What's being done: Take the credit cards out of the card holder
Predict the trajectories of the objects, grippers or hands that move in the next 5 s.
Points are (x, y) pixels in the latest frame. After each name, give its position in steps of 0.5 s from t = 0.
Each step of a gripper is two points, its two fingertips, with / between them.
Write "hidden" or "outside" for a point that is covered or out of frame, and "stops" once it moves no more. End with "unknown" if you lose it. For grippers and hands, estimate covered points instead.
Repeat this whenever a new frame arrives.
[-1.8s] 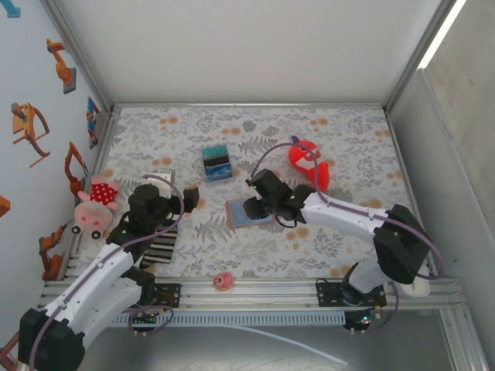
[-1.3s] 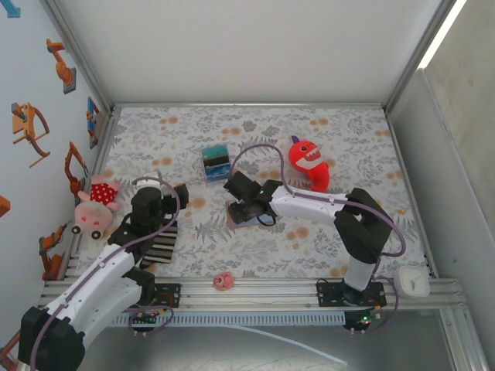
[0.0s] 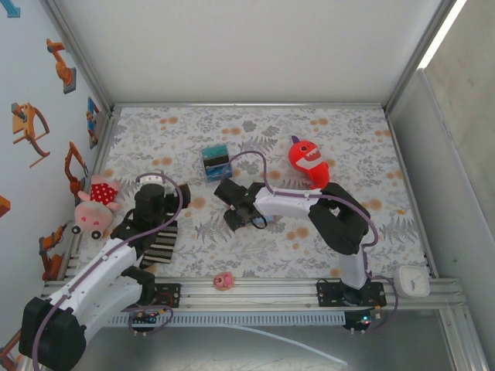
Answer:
robot's left gripper: (153, 189)/(180, 184) (155, 184)/(182, 180) (153, 179)/(181, 174) (155, 180)/(183, 177) (176, 183)/(204, 187) (191, 193)/(218, 199) (198, 199)/(223, 206) stops
robot's right gripper: (234, 221)/(245, 214) (238, 219)/(242, 216) (237, 216)/(243, 212) (247, 213)/(254, 210) (261, 211)/(268, 210) (271, 200)/(277, 199) (258, 205)/(261, 205) (245, 208)/(248, 208) (240, 212)/(244, 212) (240, 215)/(244, 215) (239, 216)/(243, 217)

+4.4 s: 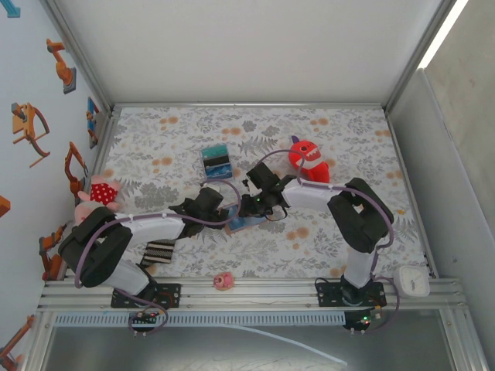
robot's left gripper: (197, 203)/(222, 210) (197, 203)/(222, 210) (196, 202)/(221, 210) (195, 202)/(220, 209) (195, 202)/(220, 209) (196, 201)/(221, 208) (196, 200)/(221, 208) (196, 200)/(221, 207) (195, 199)/(220, 207) (206, 196)/(230, 206) (207, 197)/(231, 208)
robot's right gripper: (240, 214)/(244, 214) (240, 216)/(244, 216) (237, 217)/(241, 217) (238, 216)/(240, 216) (239, 213)/(240, 213) (241, 211)/(241, 211) (241, 210)/(241, 210) (246, 210)/(246, 210) (250, 210)/(250, 210) stops

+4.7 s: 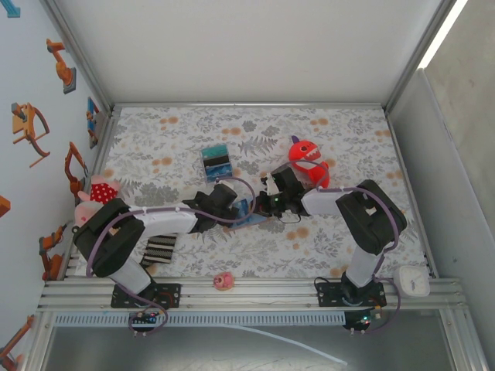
blue credit card: (241, 212) (242, 211) (242, 210) (243, 209) (252, 202) (248, 194) (246, 200) (246, 208) (240, 202) (235, 190) (236, 181)
robot's left gripper: (207, 197)/(231, 208) (207, 197)/(231, 207) (207, 197)/(231, 207) (207, 197)/(231, 207) (198, 186)/(224, 195) (198, 171)/(225, 183) (230, 182)/(240, 197) (244, 203)/(244, 204) (239, 201)/(240, 202) (229, 185)/(229, 185) (230, 178)/(230, 178)
robot's right gripper: (249, 210)/(249, 210) (251, 209)/(251, 209) (243, 206)/(246, 207) (248, 208)/(248, 208) (255, 199)/(255, 199) (253, 190)/(253, 190) (249, 200)/(249, 200) (250, 205)/(250, 205) (253, 202)/(258, 192) (248, 188)/(256, 181) (242, 182)/(244, 177)

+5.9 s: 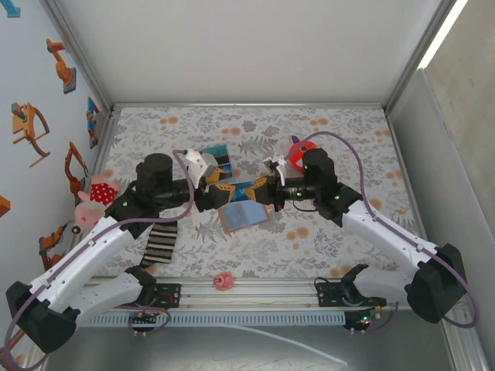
blue credit card: (243, 191) (244, 201) (243, 202) (232, 186) (221, 166) (220, 166) stops
robot's left gripper: (225, 174)/(234, 187) (240, 191)/(242, 197) (243, 200)/(243, 200) (231, 185)/(231, 185) (223, 163)/(223, 163) (220, 164)/(220, 164) (220, 164)/(220, 164) (220, 164)/(221, 166) (220, 162)/(221, 166) (208, 147)/(219, 166) (167, 156)/(195, 167)
robot's right gripper: (247, 190)/(247, 190) (248, 200)/(248, 200) (248, 200)/(249, 199) (258, 189)/(270, 179) (274, 176)/(291, 169) (279, 174)/(297, 168) (281, 173)/(299, 168) (281, 173)/(299, 168) (282, 174)/(298, 169) (265, 193)/(281, 186) (244, 210)/(255, 203)

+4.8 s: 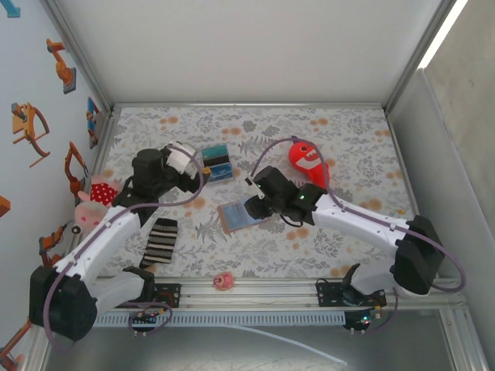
robot's left gripper: (182, 151)/(206, 167) (147, 171)/(177, 172) (141, 177)/(170, 174) (142, 179)/(171, 176) (142, 179)/(172, 176) (144, 175)/(173, 173) (147, 170)/(176, 169) (157, 169)/(187, 171) (164, 172)/(193, 176) (187, 185)/(214, 193) (197, 195)/(221, 203)
robot's right gripper: (250, 204)/(262, 197) (233, 217)/(241, 211) (228, 226)/(238, 216) (227, 227)/(238, 217) (229, 227)/(239, 217) (232, 222)/(238, 217) (238, 214)/(243, 211) (251, 209)/(258, 206) (263, 207)/(271, 205) (278, 202)/(284, 202) (265, 199)/(268, 199)

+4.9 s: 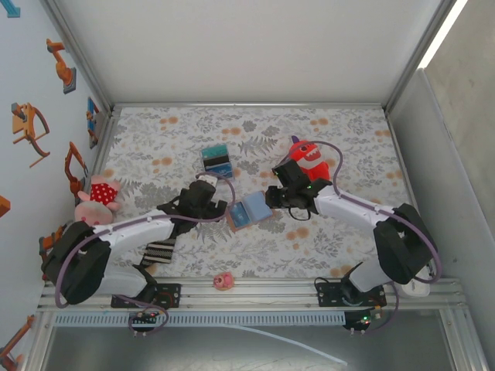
robot's right gripper: (269, 198)/(272, 198) (254, 206)/(256, 206) (246, 208)/(248, 208) (245, 213)/(249, 213) (244, 215)/(249, 215) (244, 215)/(249, 215) (244, 215)/(249, 215) (241, 215)/(247, 215) (242, 214)/(245, 214) (244, 212)/(244, 212) (246, 210)/(246, 210)

